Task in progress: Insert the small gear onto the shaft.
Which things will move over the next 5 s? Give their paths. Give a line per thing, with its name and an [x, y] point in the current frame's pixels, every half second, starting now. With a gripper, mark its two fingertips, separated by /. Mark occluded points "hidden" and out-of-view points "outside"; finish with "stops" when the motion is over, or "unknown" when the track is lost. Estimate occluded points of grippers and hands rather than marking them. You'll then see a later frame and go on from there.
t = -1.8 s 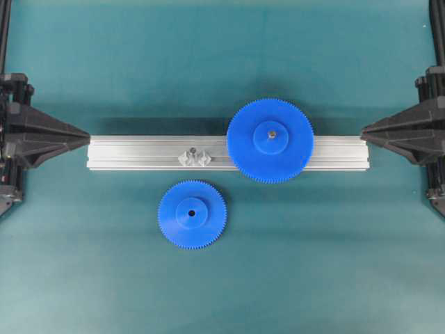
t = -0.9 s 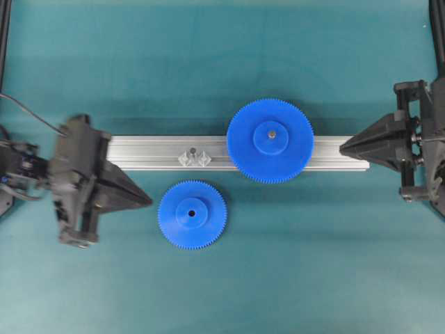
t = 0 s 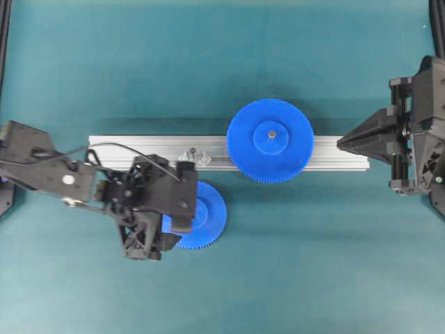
small blue gear: [192, 214] [192, 214] [192, 214] [192, 214] [192, 214] [192, 214] [193, 213] [194, 204] [186, 171] [192, 157] [201, 149]
robot's left gripper: [188, 198]/[183, 244] [193, 199]/[186, 245] [200, 195]/[192, 239] [201, 194]/[193, 237] [204, 195]/[197, 238] [195, 197]/[189, 232] [202, 198]/[197, 233] [205, 193]/[199, 230] [193, 143]/[188, 183] [201, 136]/[193, 176] [211, 125]/[204, 165]
robot's right gripper: [339, 149]/[339, 141] [336, 150]/[336, 142] [323, 150]/[323, 142] [321, 151]/[321, 143] [321, 151]/[322, 143] [321, 151]/[321, 143] [330, 149]/[330, 141] [337, 151]/[337, 143] stops

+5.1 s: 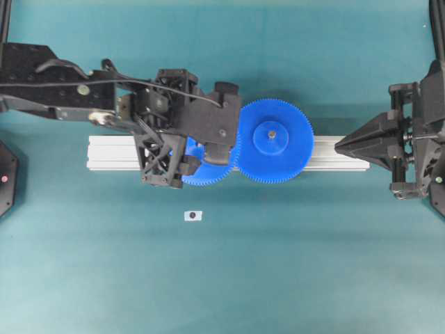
small blue gear: [203, 148] [196, 154] [193, 157] [195, 155] [200, 151] [192, 151] [193, 152] [194, 152] [194, 155] stops
robot's left gripper: [212, 126]/[206, 166] [204, 133]/[198, 171] [204, 139]/[197, 176] [204, 131]/[199, 167] [196, 131]/[192, 166] [180, 131]/[175, 166] [191, 130]/[186, 166] [195, 129]/[190, 165] [198, 127]/[193, 167] [199, 127]/[195, 169] [179, 123]/[176, 166]
robot's right gripper: [337, 152]/[337, 144] [337, 152]/[337, 145] [337, 155]/[337, 147] [338, 156]/[338, 149] [345, 156]/[345, 148] stops

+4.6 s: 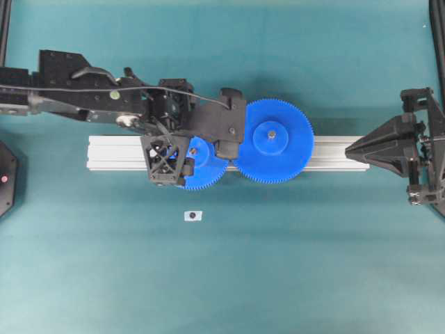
robot's left gripper: [199, 127]/[195, 169] [175, 124]/[173, 168] [178, 135]/[180, 175] [183, 141]/[186, 181] [203, 133]/[207, 175] [194, 140]/[198, 179] [166, 138]/[167, 179] [168, 133]/[168, 176] [132, 127]/[133, 174] [121, 130]/[119, 178] [119, 132]/[117, 181]
robot's right gripper: [348, 156]/[348, 149] [348, 157]/[348, 149] [348, 157]/[348, 149] [348, 157]/[348, 149] [349, 157]/[349, 149] [350, 156]/[350, 149] [351, 157]/[351, 149] [351, 157]/[351, 149] [351, 156]/[351, 149] [353, 155]/[352, 148] [358, 155]/[357, 147]

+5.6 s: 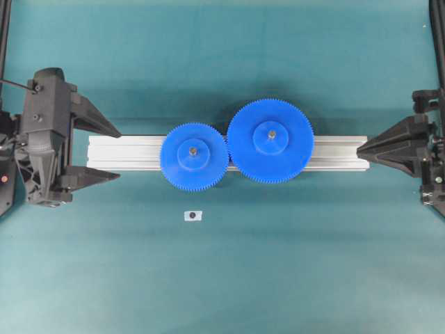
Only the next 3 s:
robot's left gripper: [123, 133]/[120, 182] [124, 134]/[121, 183] [119, 132]/[116, 181] [105, 128]/[102, 179] [101, 130]/[98, 180] stops

